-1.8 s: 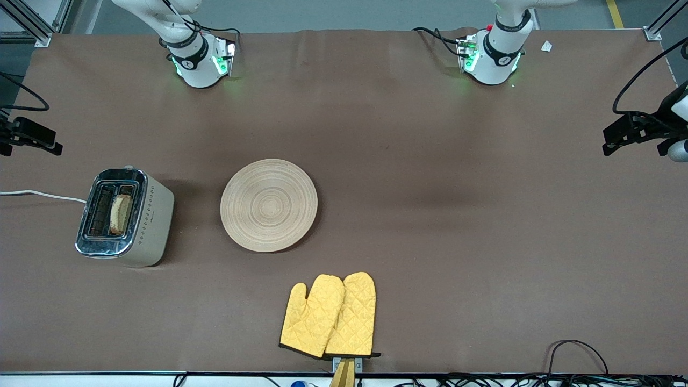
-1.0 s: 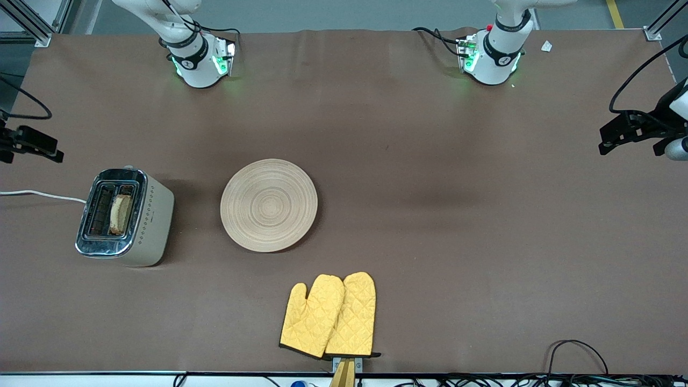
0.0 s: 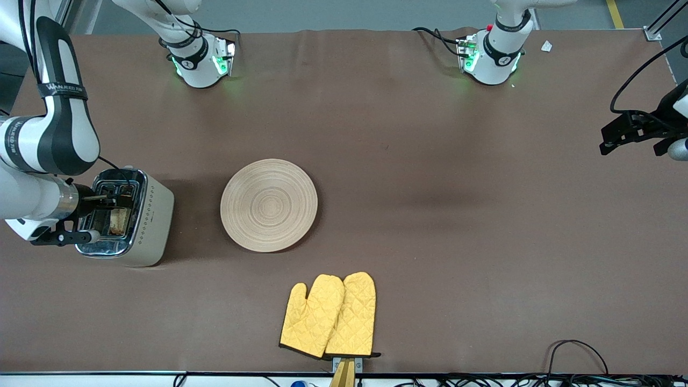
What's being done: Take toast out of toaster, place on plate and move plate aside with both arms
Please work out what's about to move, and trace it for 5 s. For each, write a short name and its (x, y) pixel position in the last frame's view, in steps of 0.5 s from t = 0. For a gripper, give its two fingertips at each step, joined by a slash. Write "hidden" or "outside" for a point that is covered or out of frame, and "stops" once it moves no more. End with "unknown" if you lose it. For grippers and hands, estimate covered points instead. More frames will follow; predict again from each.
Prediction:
slice of toast: (120, 214) (120, 215) (132, 215) (192, 214) (245, 212) (272, 201) (260, 202) (246, 204) stops
robot's left gripper: (604, 151)/(654, 151) (604, 151)/(654, 151) (604, 151)/(654, 152) (604, 151)/(654, 152) (604, 151)/(654, 152) (598, 152)/(646, 153) (595, 151)/(643, 152) (562, 149)/(606, 154) (486, 165)/(516, 169) (380, 201)/(402, 199) (322, 201)/(344, 201)
robot's right gripper: (98, 206)/(129, 204) (117, 208)/(123, 208) (107, 211)/(110, 211) (159, 207)/(162, 207) (242, 197)/(244, 197) (274, 182)/(276, 182) (243, 193)/(245, 192) (218, 193)/(227, 192) (207, 192)/(229, 189) (135, 187)/(159, 185) (25, 157)/(64, 153)

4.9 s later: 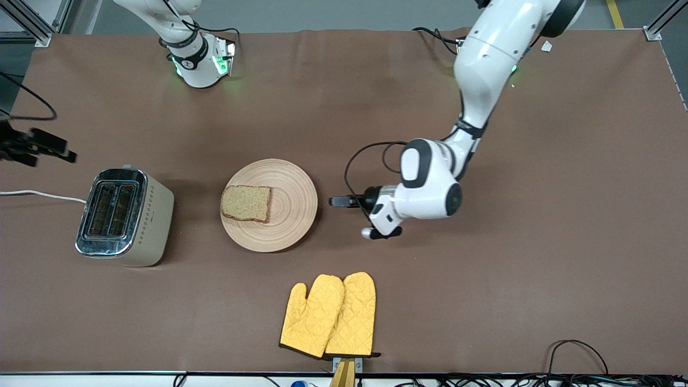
slice of toast: (246, 204) (246, 204) (244, 204) (257, 205) (312, 208) (366, 211) (415, 215) (457, 220) (468, 221) stops
round wooden plate: (269, 205) (269, 205) (267, 206) (280, 208) (337, 213) (394, 218) (442, 222) (484, 224) (495, 225) stops
robot's left gripper: (329, 202)/(351, 201) (305, 200)/(327, 201) (299, 197)/(313, 198) (301, 199)/(305, 199) (323, 209)/(326, 209) (414, 218)/(416, 219) (507, 229)/(508, 230) (539, 223)/(540, 223) (538, 222)/(538, 223) (573, 218)/(579, 225) (590, 220)/(623, 231)
robot's right gripper: (39, 163)/(75, 159) (28, 146)/(70, 144) (33, 146)/(78, 144) (13, 145)/(61, 144) stops

